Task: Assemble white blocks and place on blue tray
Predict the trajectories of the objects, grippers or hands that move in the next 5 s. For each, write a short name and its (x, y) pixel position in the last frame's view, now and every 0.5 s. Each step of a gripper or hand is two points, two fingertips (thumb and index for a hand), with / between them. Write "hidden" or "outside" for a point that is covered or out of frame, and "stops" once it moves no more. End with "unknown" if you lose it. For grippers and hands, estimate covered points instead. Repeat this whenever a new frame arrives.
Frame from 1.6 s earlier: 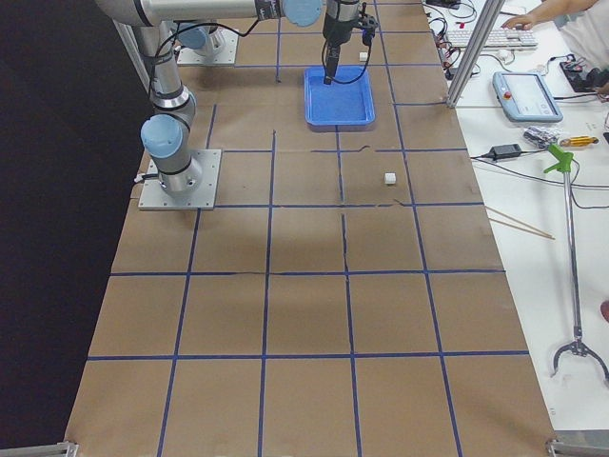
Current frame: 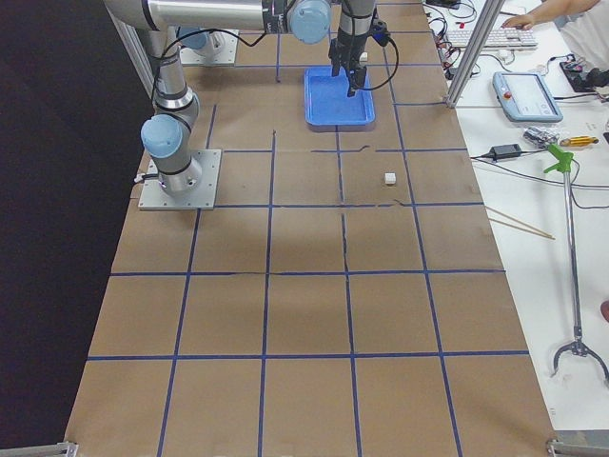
white block: (364, 56) (364, 56) (364, 56) (364, 56) (359, 55) (353, 54) (345, 65) (337, 81) (332, 90) (330, 94) (329, 97)
right gripper: (350, 95)/(335, 75) (364, 119)/(352, 100) (377, 142)/(370, 124) (390, 165)/(387, 149) (391, 176)/(389, 160) (390, 184)/(388, 169) (390, 185)/(389, 172) (390, 183)/(389, 174) (392, 172)/(390, 164) (385, 153)/(383, 144) (372, 130)/(370, 122)
left gripper: outside outside outside (366, 64)/(365, 53) (360, 61)/(360, 52) (354, 57)/(354, 50) (344, 67)/(348, 63) (333, 81)/(342, 80) (327, 89)/(338, 89) (324, 90)/(340, 89) (320, 87)/(344, 86)

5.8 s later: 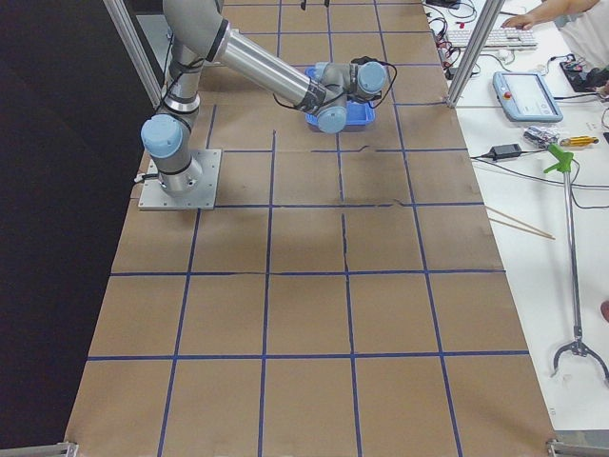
right gripper: (352, 99)/(350, 92) (342, 97)/(341, 90) (336, 98)/(335, 90) (332, 98)/(332, 90) stops

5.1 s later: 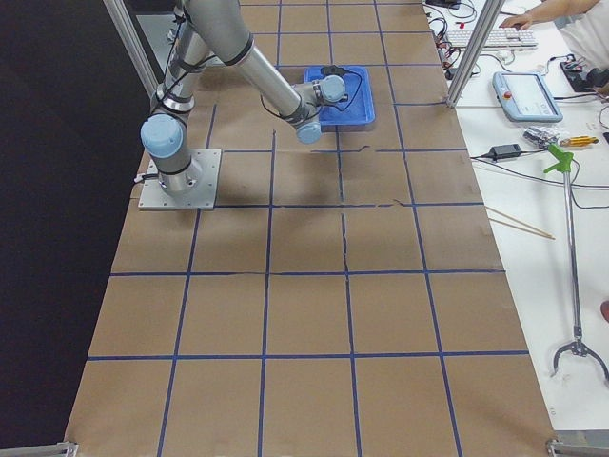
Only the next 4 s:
right gripper: (329, 98)/(329, 90) (330, 98)/(330, 89) (331, 98)/(330, 86) (333, 98)/(331, 83) (343, 98)/(335, 82) (356, 97)/(341, 82) (357, 98)/(340, 81) (344, 96)/(335, 77) (333, 84)/(331, 70)
human hand: (514, 28)/(500, 27) (518, 23)/(505, 22) (524, 16)/(514, 14) (530, 9)/(523, 6) stops

